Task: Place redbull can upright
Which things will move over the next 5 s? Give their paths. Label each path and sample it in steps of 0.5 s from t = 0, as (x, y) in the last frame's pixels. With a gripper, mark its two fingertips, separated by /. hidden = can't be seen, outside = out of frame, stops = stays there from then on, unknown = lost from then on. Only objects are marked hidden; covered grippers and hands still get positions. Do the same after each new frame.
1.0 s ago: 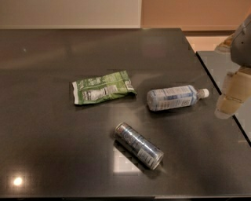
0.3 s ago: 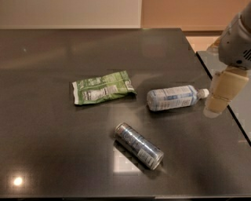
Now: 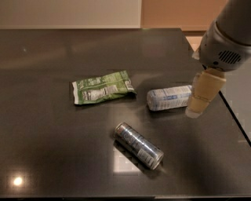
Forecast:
silver and blue Red Bull can: (139, 146) (139, 146) (139, 146) (139, 146) (139, 146) (139, 146) (139, 146) (139, 146) (138, 146) (138, 141) (141, 127)
robot gripper with beige fingers: (192, 115)/(195, 56) (164, 117)/(178, 64) (140, 126)/(162, 78) (122, 140)/(148, 95) (111, 155)/(139, 112) (109, 163)/(139, 118) (107, 168)/(137, 125) (110, 164)/(135, 129) (119, 151)/(129, 136) (118, 146)/(129, 130) (124, 130)/(135, 115)

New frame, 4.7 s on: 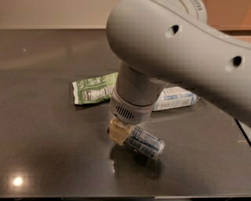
silver and blue Red Bull can: (137, 138) (143, 122) (150, 114) (151, 112) (142, 111) (143, 114) (143, 118) (145, 121) (148, 124) (150, 125) (150, 124)
robot gripper with beige fingers: (118, 143)/(129, 128) (127, 123)/(138, 108) (136, 112)/(145, 98) (140, 108)/(148, 93) (137, 109)/(144, 91) (139, 116)/(144, 95) (141, 123)/(145, 99) (143, 129)/(146, 103) (146, 131)/(149, 106) (149, 131)/(151, 108) (150, 129)/(152, 107)

